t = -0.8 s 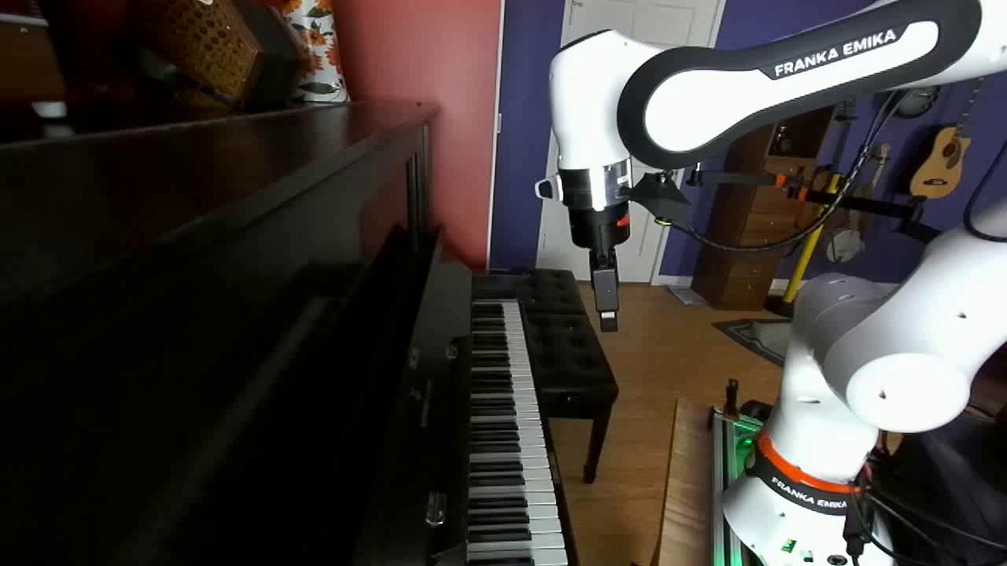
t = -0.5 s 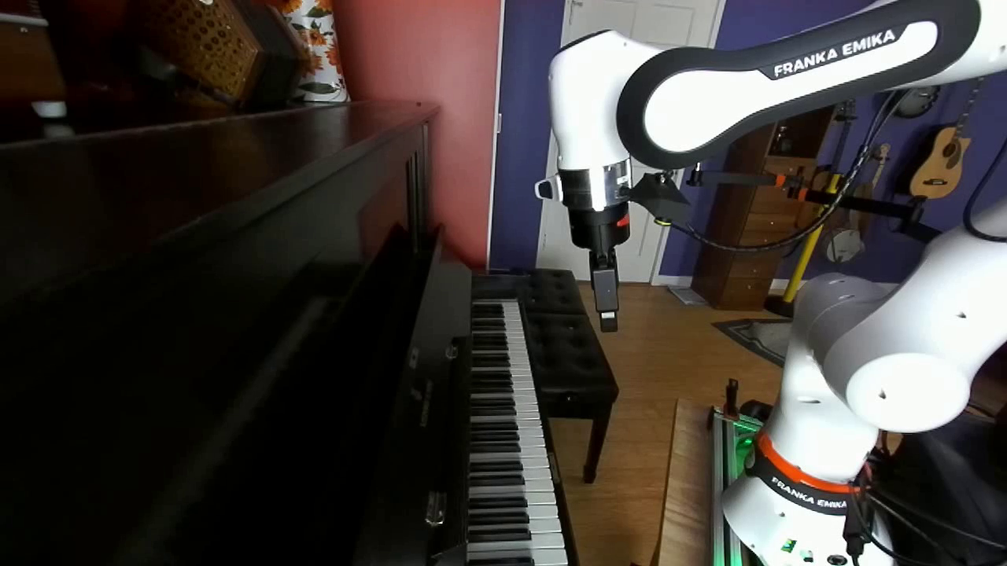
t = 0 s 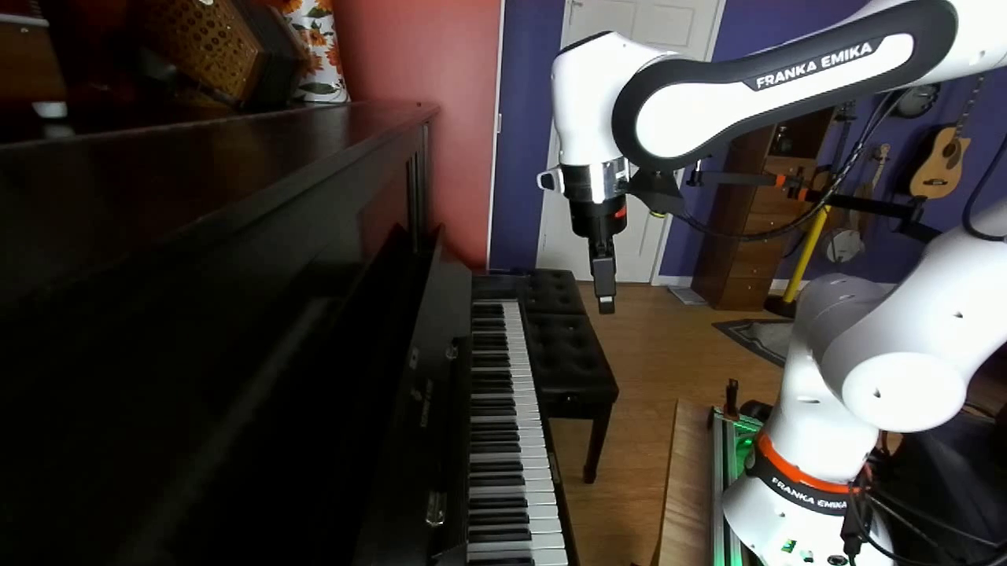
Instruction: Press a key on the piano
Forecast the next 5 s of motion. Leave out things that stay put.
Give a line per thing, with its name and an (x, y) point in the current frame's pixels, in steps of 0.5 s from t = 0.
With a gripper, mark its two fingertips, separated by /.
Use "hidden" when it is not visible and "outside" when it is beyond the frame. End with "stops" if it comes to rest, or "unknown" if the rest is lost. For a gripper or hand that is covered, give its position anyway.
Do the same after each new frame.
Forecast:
gripper: (604, 280)/(607, 310) (578, 241)/(591, 266) (574, 239)/(589, 263) (574, 238)/(588, 263) (587, 262)/(598, 283) (576, 282)/(585, 301) (572, 285)/(581, 303) (563, 314)/(569, 330) (550, 321)/(553, 330) (536, 332)/(536, 332) (525, 336)/(525, 336)

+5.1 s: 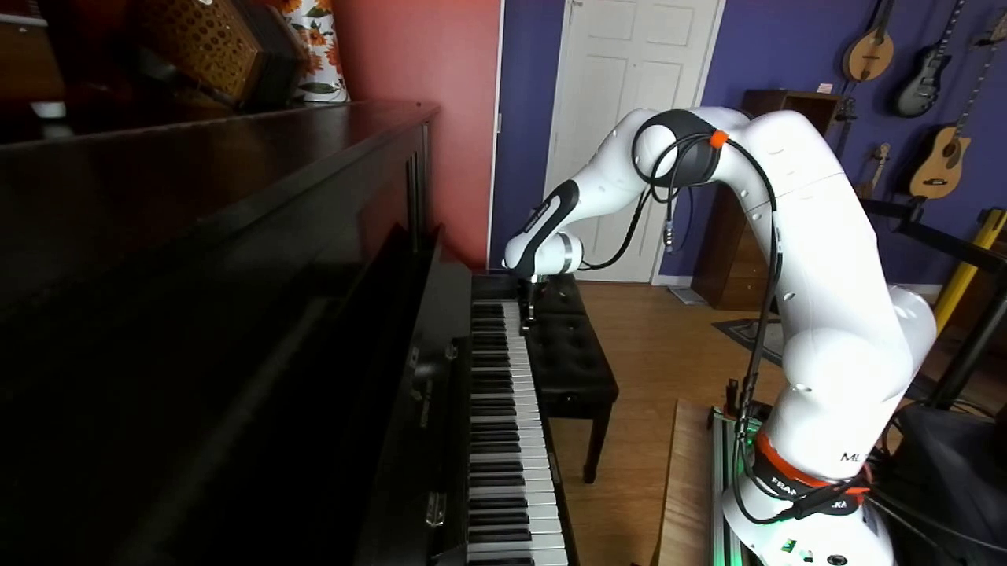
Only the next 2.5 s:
gripper: (524, 337)/(524, 337) (521, 339)/(521, 339) (521, 340)/(521, 340) (520, 339)/(520, 339) (513, 320)/(514, 322) (513, 300)/(515, 313)

